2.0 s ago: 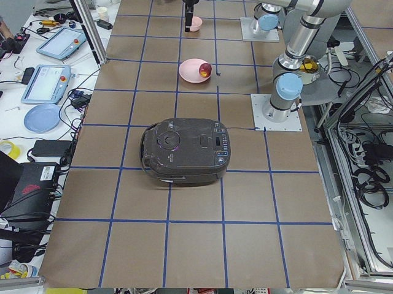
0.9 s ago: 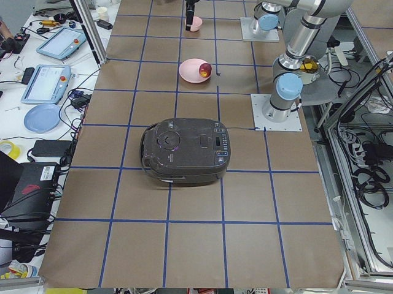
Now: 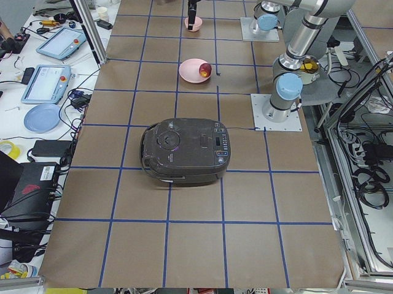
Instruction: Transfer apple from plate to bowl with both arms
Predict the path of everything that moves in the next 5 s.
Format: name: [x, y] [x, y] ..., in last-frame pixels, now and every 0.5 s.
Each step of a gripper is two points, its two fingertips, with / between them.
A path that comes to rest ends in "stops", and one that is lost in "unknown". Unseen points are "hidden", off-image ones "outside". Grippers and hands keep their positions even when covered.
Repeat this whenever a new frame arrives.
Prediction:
red apple: [205, 70] [205, 70] [205, 70] [205, 70] [205, 70] [205, 70] [204, 69] [203, 68] [198, 61] [192, 53] [186, 45]
right gripper: [190, 30]/[190, 27] [192, 31]/[192, 28] [195, 35]/[195, 31] [201, 46]/[201, 42] [206, 63]/[206, 58] [205, 70]/[205, 65] [204, 73]/[204, 68] [202, 72]/[203, 67] [198, 66]/[198, 60] [191, 57]/[192, 51] [185, 49]/[186, 44]

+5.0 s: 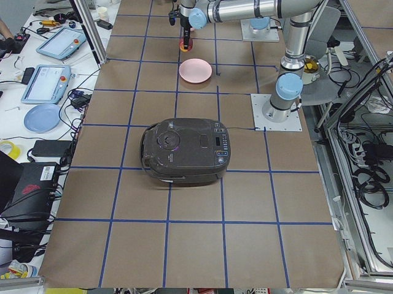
red apple: [186, 45] [186, 45] [187, 46] [187, 46] [187, 47] [189, 45] [192, 42] [194, 40] [193, 41] stops
right gripper: [185, 49]/[186, 43] [186, 49]/[186, 44] [186, 50]/[187, 44] [186, 50]/[187, 45] [187, 51]/[188, 45] [190, 49]/[190, 43] [194, 45]/[193, 40] [197, 43]/[195, 38] stops
left gripper: [190, 20]/[190, 18] [190, 27]/[190, 25] [190, 34]/[190, 31] [190, 37]/[190, 34] [189, 33]/[189, 30] outside outside outside outside outside outside

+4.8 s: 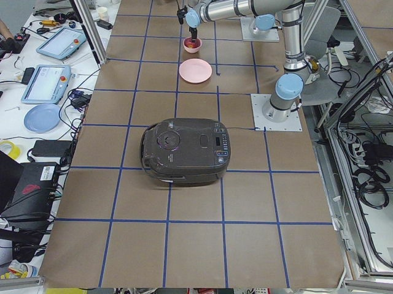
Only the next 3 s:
right gripper: [194, 43]/[193, 39] [194, 39]/[194, 35] [194, 36]/[194, 32] [194, 33]/[194, 29] [189, 38]/[189, 34] [188, 39]/[188, 35] [186, 40]/[187, 36]

